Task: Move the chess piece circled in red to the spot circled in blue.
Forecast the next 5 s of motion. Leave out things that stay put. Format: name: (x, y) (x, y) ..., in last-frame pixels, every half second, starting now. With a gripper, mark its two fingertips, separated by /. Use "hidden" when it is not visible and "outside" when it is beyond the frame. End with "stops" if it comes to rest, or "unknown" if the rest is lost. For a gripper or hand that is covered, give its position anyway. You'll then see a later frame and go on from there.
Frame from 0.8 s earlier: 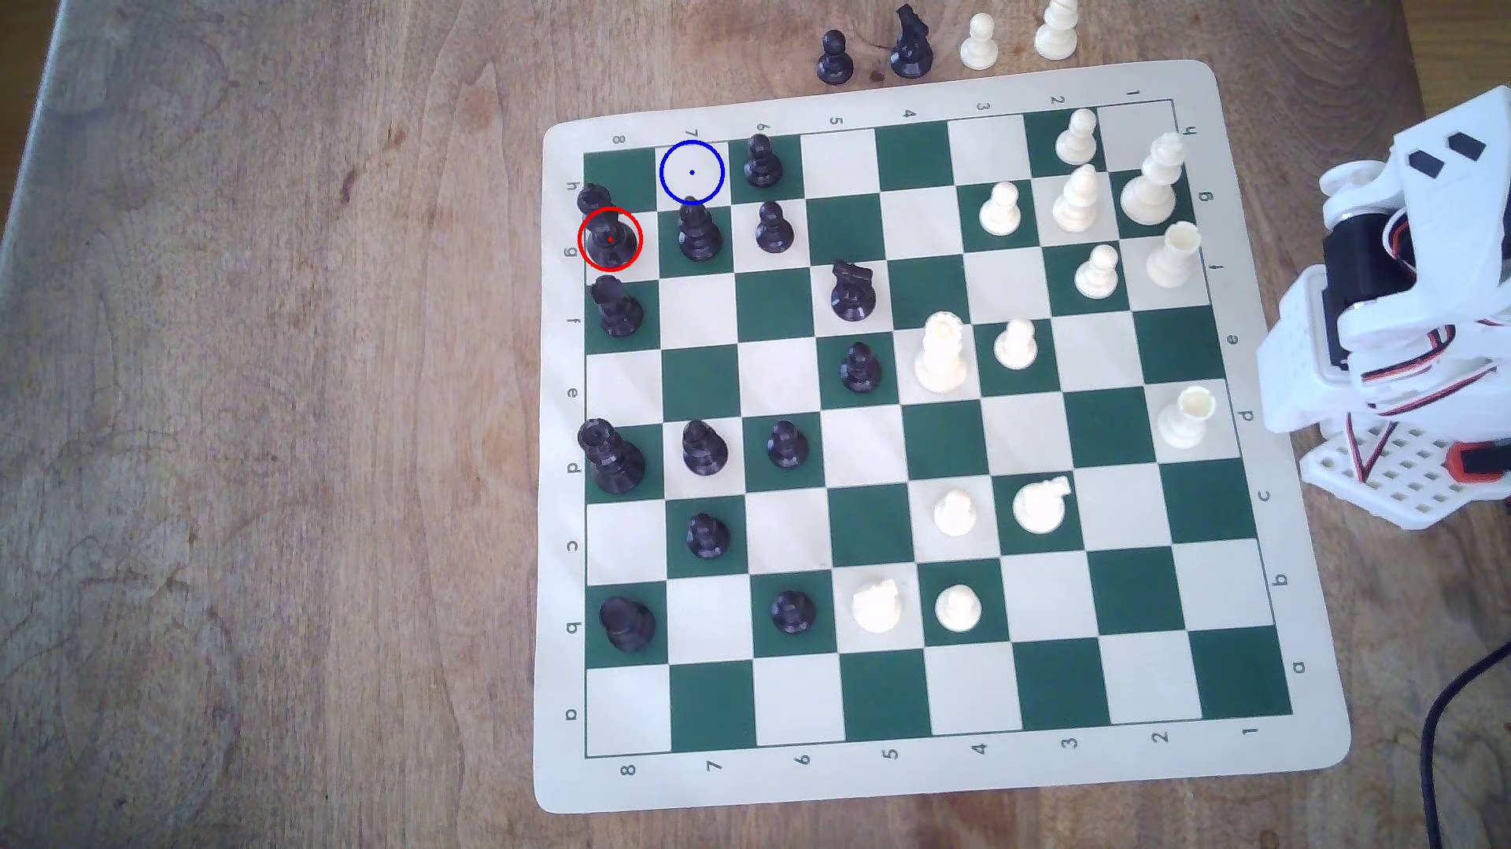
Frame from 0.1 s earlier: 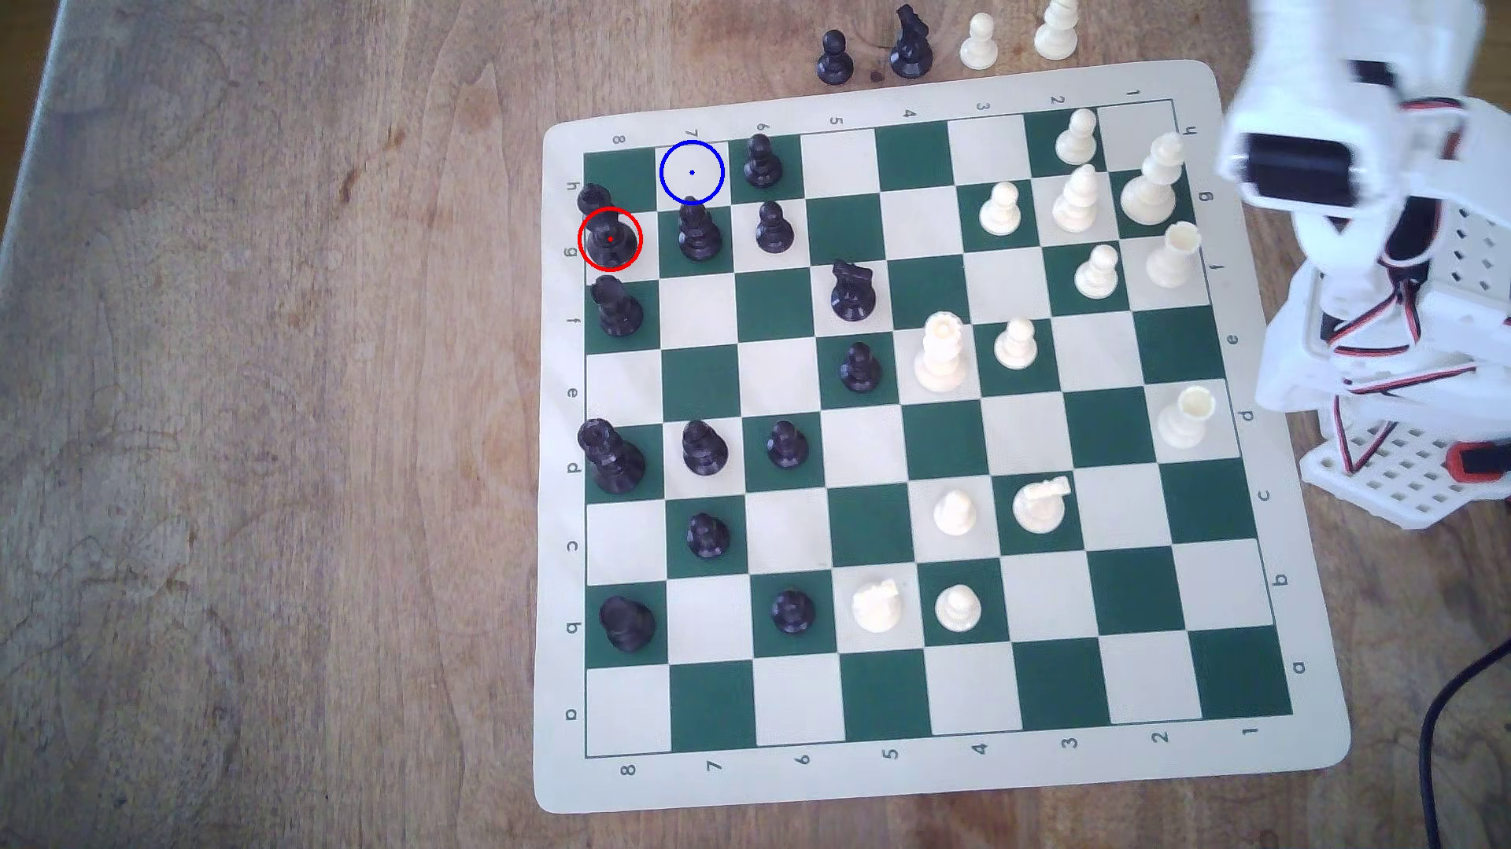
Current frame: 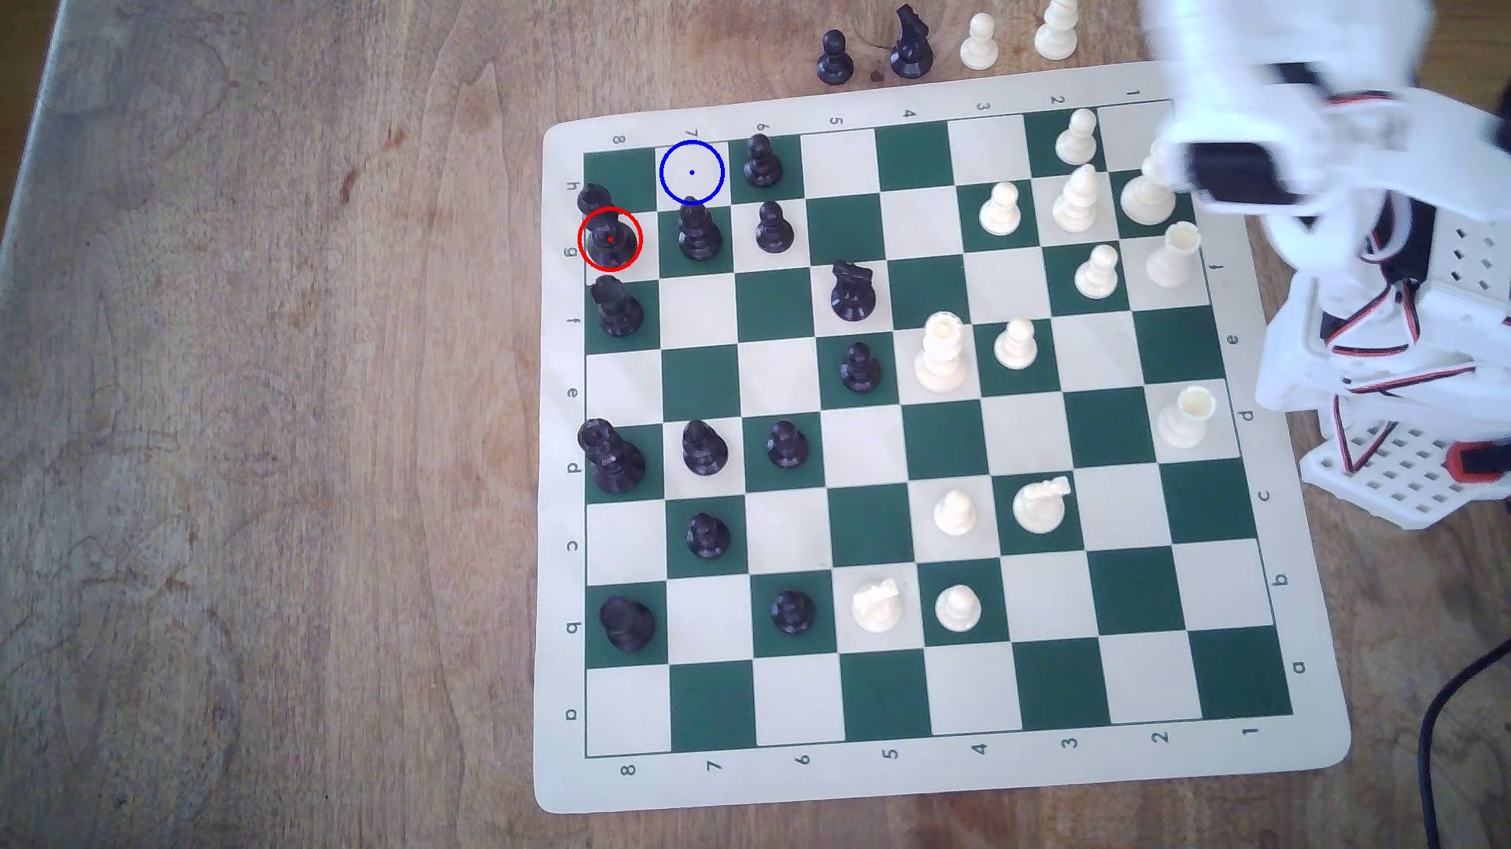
gripper: outside (890, 96)/(890, 95) (741, 99)/(743, 91) (621, 146)/(633, 116) (597, 172)/(618, 123) (589, 187)/(608, 143) (589, 199)/(608, 157) (589, 226)/(605, 186) (592, 233)/(609, 193) (589, 231)/(597, 211) (578, 208)/(584, 190)

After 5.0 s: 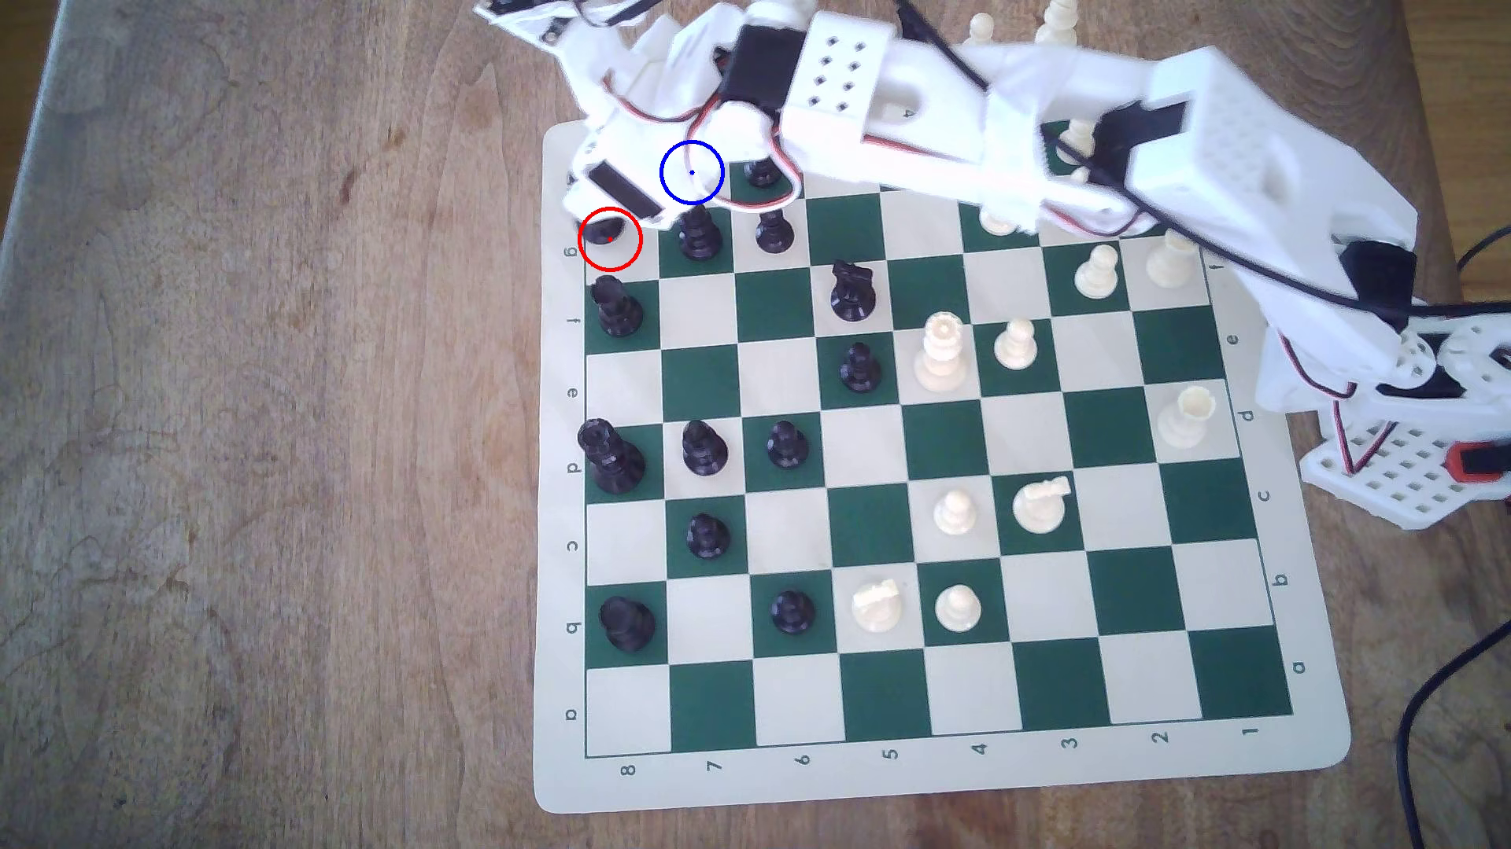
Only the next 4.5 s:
black chess king: (595, 203) (647, 160) (689, 127) (688, 134) (688, 142) (686, 150) stops
gripper: (578, 208)/(584, 190) (626, 122)/(634, 103) (671, 122)/(678, 104) (658, 142)/(666, 124) (669, 146)/(677, 129) (670, 147)/(678, 130) (675, 168)/(687, 143) (693, 148)/(713, 109) (729, 138)/(751, 77) (920, 228)/(926, 156)

